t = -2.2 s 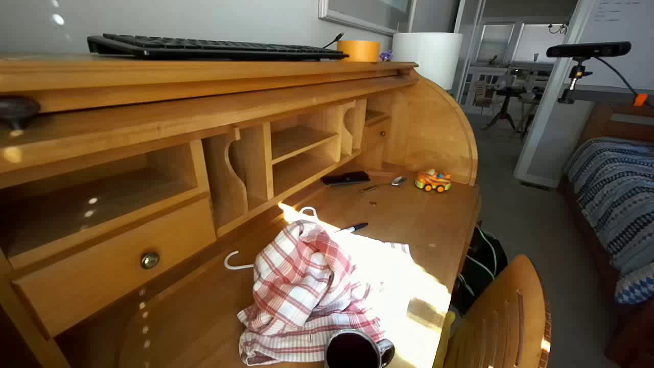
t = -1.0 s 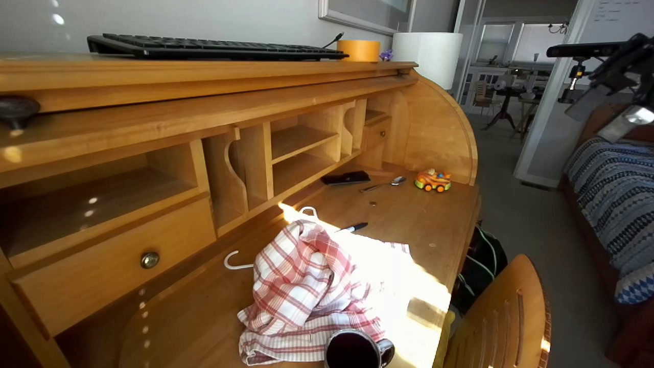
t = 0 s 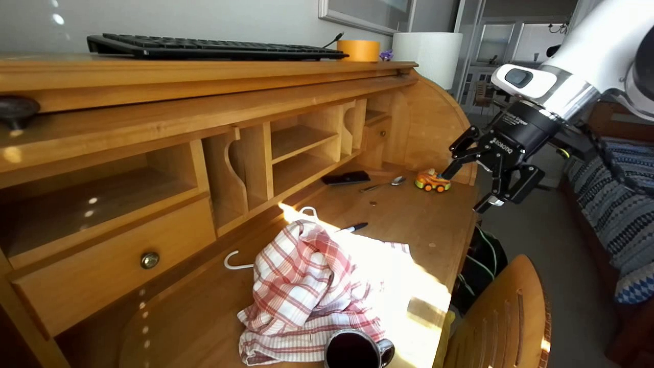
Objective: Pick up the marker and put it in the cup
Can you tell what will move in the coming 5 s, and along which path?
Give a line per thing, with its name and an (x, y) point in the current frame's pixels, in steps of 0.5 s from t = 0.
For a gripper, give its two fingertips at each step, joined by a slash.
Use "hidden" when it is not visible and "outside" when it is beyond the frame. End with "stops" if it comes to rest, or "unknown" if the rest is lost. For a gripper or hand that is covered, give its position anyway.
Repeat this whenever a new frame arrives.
gripper: (446, 179)/(476, 210) (434, 160)/(458, 188) (432, 161)/(456, 189) (427, 165)/(454, 193) (432, 168)/(460, 195) (430, 167)/(455, 192) (397, 185)/(416, 209) (385, 188)/(402, 212) (377, 193)/(396, 216) (367, 202)/(386, 224) (361, 210)/(379, 231)

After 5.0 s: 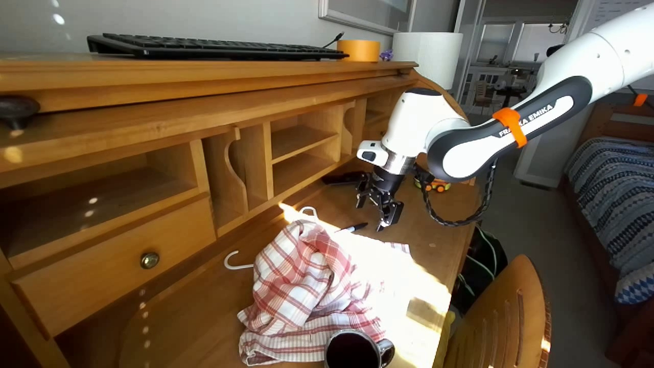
gray marker with black cap: (350, 229) (350, 229) (350, 229) (350, 224) (350, 219) (364, 210) (389, 198) (413, 186) (399, 180) (399, 197) (414, 225)
gripper: (361, 210)/(379, 231) (359, 215)/(376, 235) (359, 221)/(371, 236) (360, 228)/(365, 234) (361, 225)/(363, 228) (385, 197)/(388, 200) (412, 177)/(416, 181) (428, 172)/(433, 177) (408, 162)/(414, 168) (400, 167)/(406, 173) (415, 201)/(422, 206)

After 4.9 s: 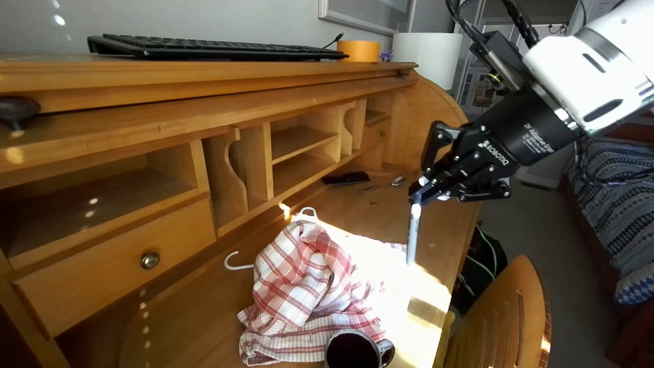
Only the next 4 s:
gray marker with black cap: (414, 223) (417, 239) (418, 259) (408, 277) (381, 291) (356, 303) (340, 274) (338, 266) (334, 272)
gripper: (412, 194)/(419, 199) (420, 218)/(427, 221) (410, 220)/(416, 223) (403, 241)/(408, 243) (382, 252)/(387, 252) (351, 296)/(356, 293) (345, 244)/(350, 244) (342, 238)/(347, 239) (338, 245)/(344, 246)

